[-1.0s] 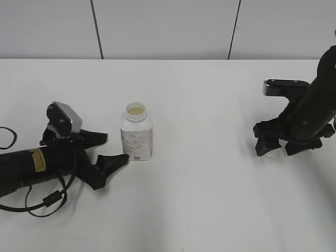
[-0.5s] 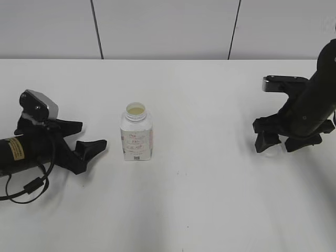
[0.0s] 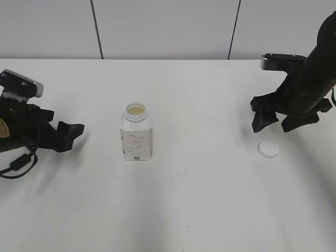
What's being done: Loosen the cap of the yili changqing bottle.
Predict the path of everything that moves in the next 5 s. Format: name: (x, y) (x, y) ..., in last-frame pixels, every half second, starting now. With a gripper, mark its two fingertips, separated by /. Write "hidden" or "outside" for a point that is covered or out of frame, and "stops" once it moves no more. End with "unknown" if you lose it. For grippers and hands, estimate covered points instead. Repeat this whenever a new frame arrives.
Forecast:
robot's left gripper: (62, 116)/(82, 126) (22, 105)/(47, 113) outside/(26, 94) outside/(16, 93) outside/(4, 96) outside outside outside outside outside outside
robot's right gripper: (256, 131)/(283, 130) (257, 132)/(284, 131) (260, 137)/(287, 136) (269, 103)/(297, 101) (281, 64)/(312, 61) (310, 19)/outside (330, 18)/outside outside outside outside outside

